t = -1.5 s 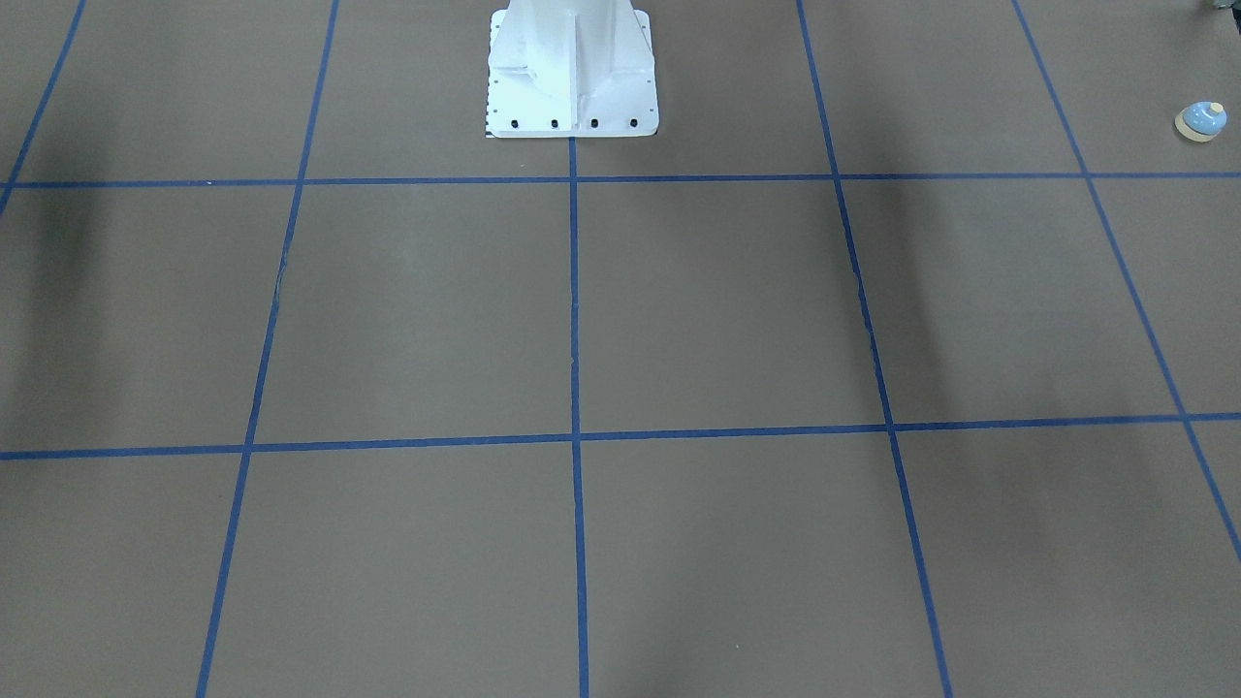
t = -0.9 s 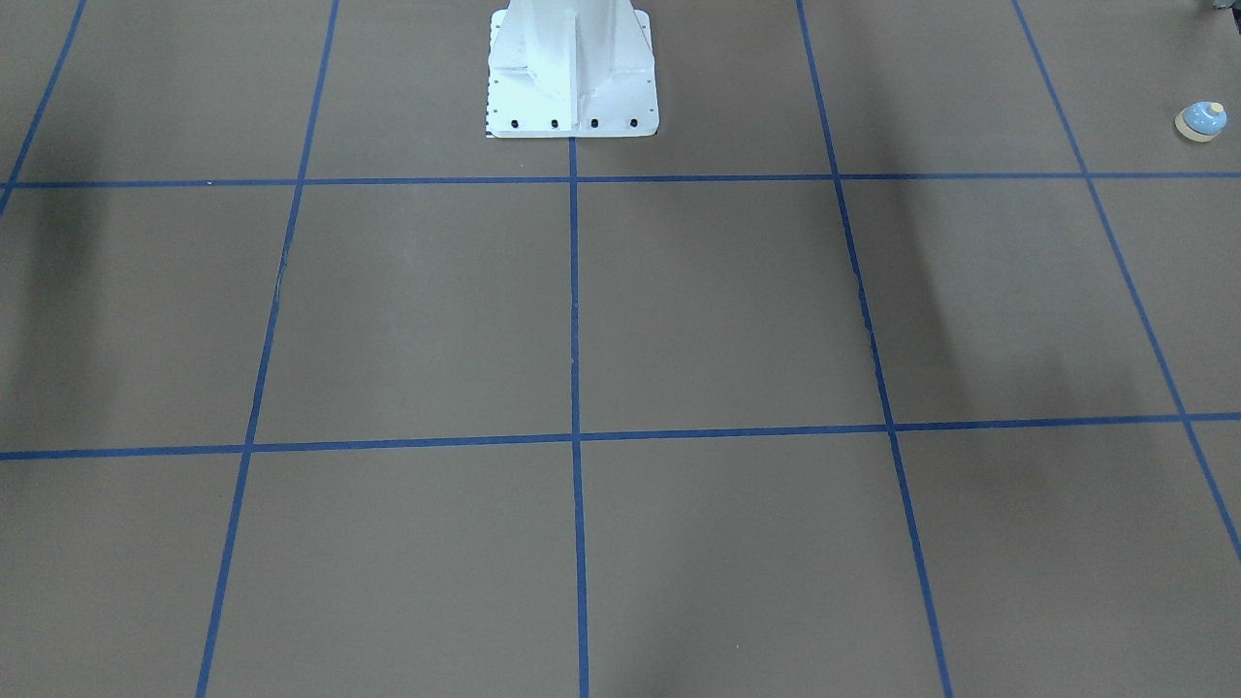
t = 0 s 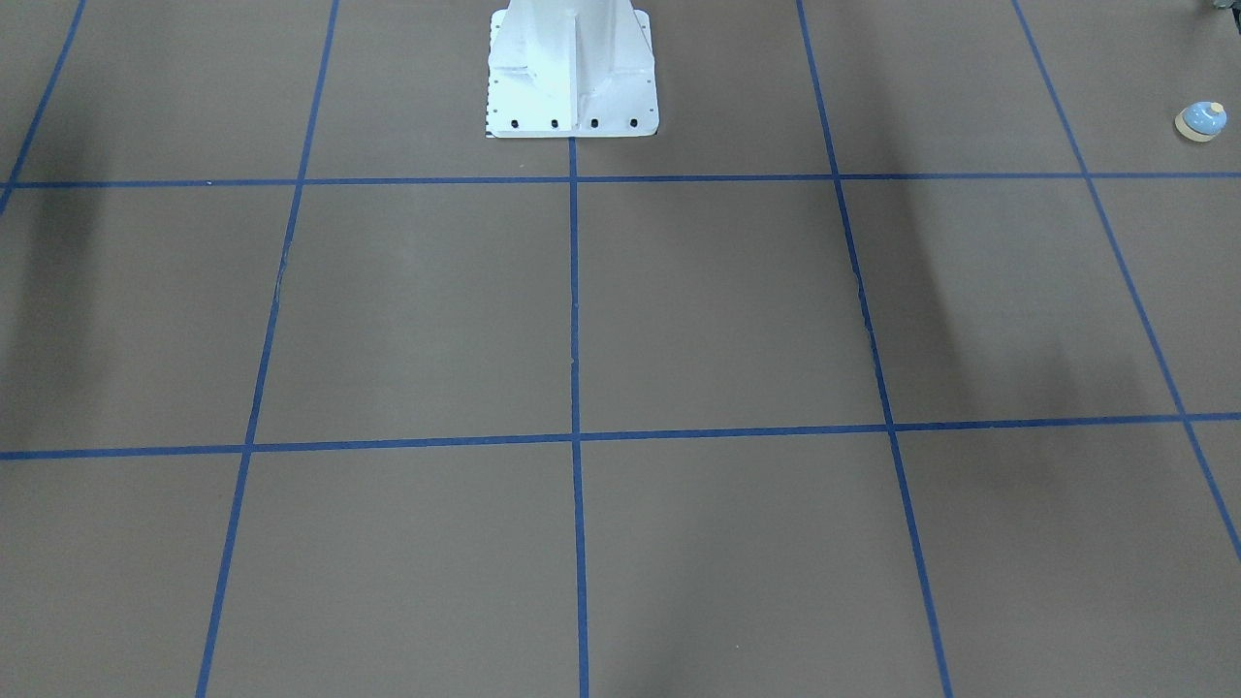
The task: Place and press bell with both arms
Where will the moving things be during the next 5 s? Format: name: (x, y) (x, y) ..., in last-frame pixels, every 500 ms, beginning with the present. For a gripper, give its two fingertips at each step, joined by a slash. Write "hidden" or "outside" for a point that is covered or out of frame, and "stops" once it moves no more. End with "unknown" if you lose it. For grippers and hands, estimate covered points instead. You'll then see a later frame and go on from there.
robot's left gripper: outside outside outside/(1230, 179) outside/(1209, 155) outside/(1194, 125) outside/(1193, 118) outside/(1195, 116) outside/(1192, 114) stops

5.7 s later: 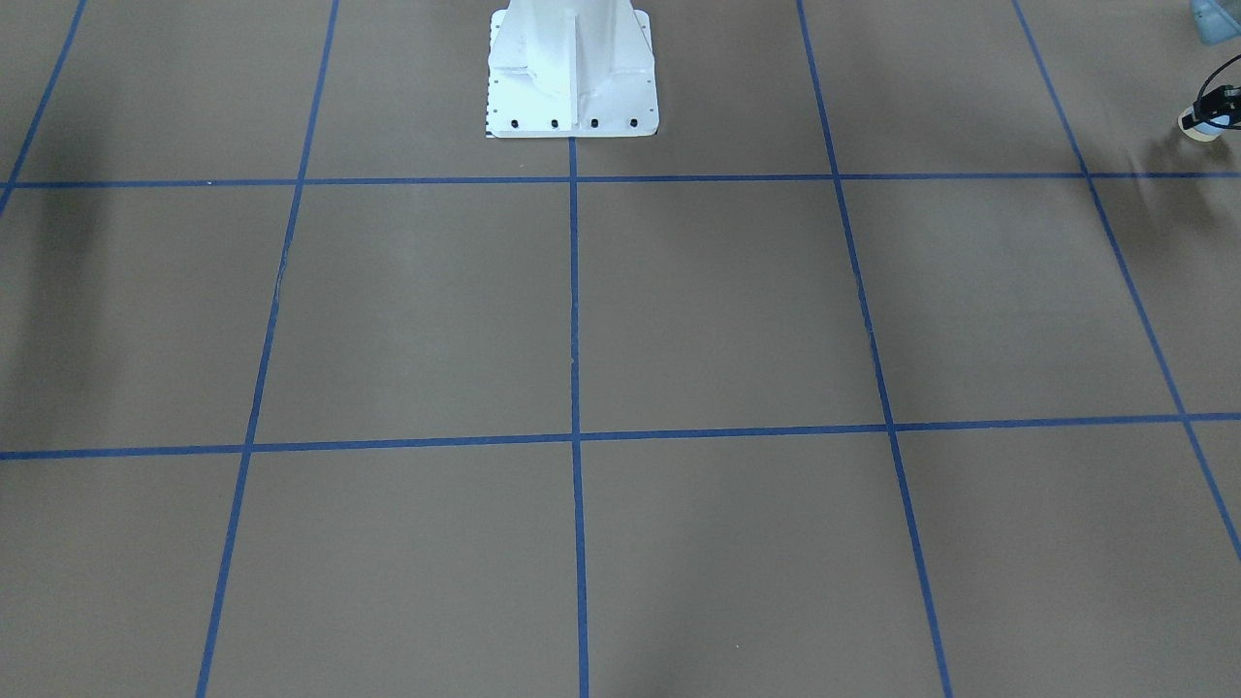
light blue bell: (1204, 122) (1203, 146) (1202, 170) (1195, 195) (999, 237) (838, 272) (728, 298) (618, 324) (582, 330) (576, 327) (570, 324)
robot's left gripper: (1226, 118)/(1188, 119) (1219, 128)/(1185, 128) (1227, 155)/(1191, 154) (1226, 191)/(1182, 189) (1077, 252)/(1025, 251) (786, 257)/(733, 261) (629, 300)/(580, 306) (606, 321)/(558, 328) (606, 321)/(560, 327) (599, 318)/(553, 324) (595, 317)/(544, 323)

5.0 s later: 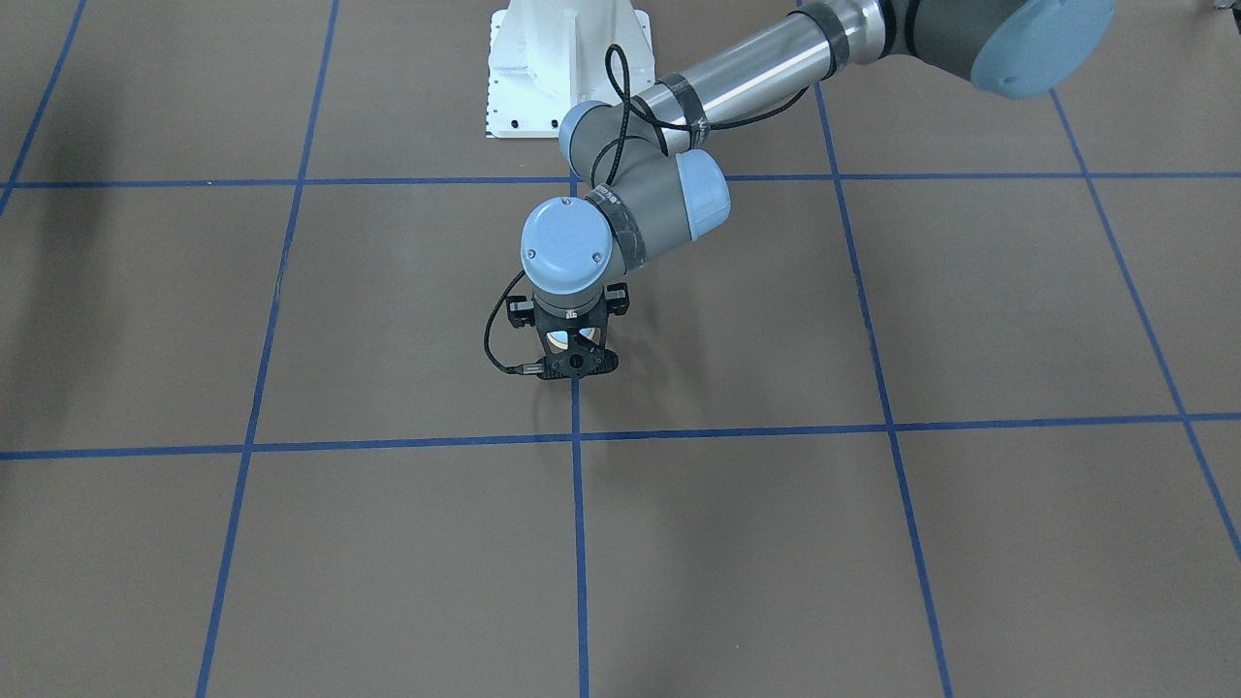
robot's left gripper: (595, 317)/(544, 323) (607, 330)/(539, 337) (693, 326)/(624, 332) (808, 310)/(741, 307) (884, 292)/(817, 288) (908, 283)/(841, 280) (909, 283)/(843, 280) (909, 283)/(842, 280) (908, 283)/(841, 280) (907, 283)/(841, 280) (935, 277)/(867, 271)
robot's right gripper: outside outside (225, 313)/(148, 317) (491, 282)/(424, 282) (562, 297)/(528, 296) (567, 307)/(567, 307) (567, 314)/(567, 314) (570, 320)/(570, 320) (572, 321)/(572, 321) (513, 323)/(513, 323) (272, 314)/(272, 314)

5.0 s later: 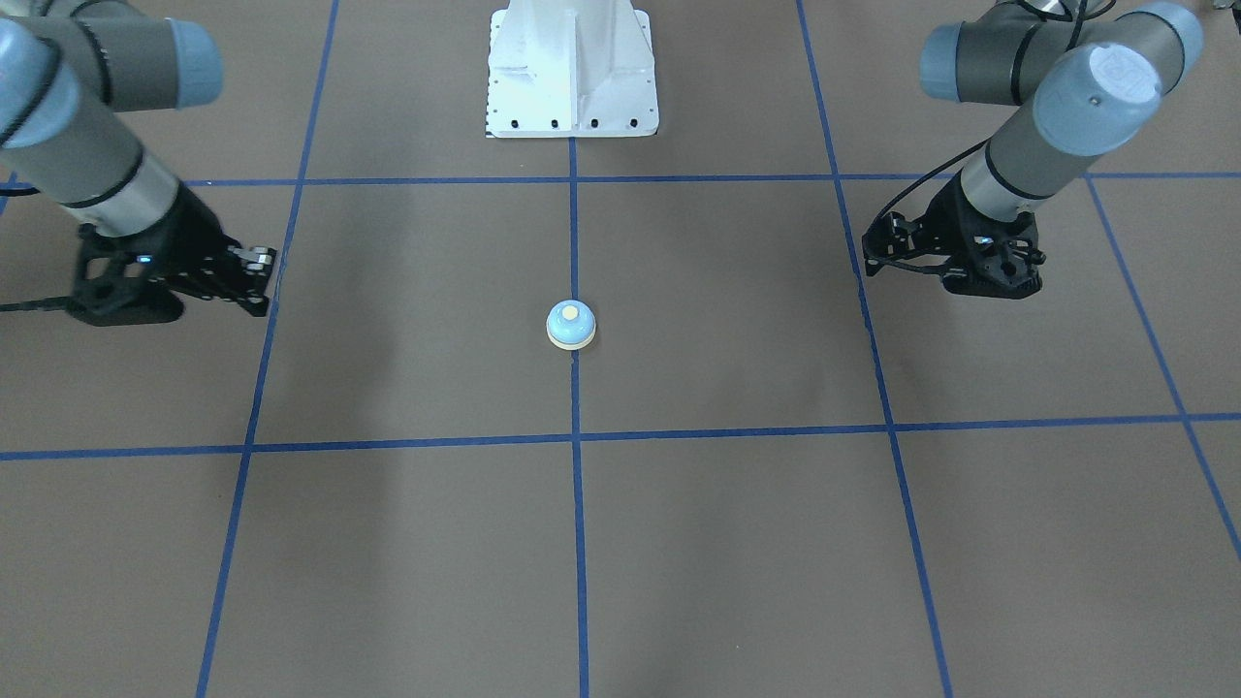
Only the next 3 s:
robot's left gripper: (935, 277)/(867, 271) (1064, 245)/(992, 235) (1231, 208)/(1153, 197) outside/(1220, 189) outside/(1216, 181) stops
robot's right gripper: (272, 314)/(272, 314) outside outside outside outside stops

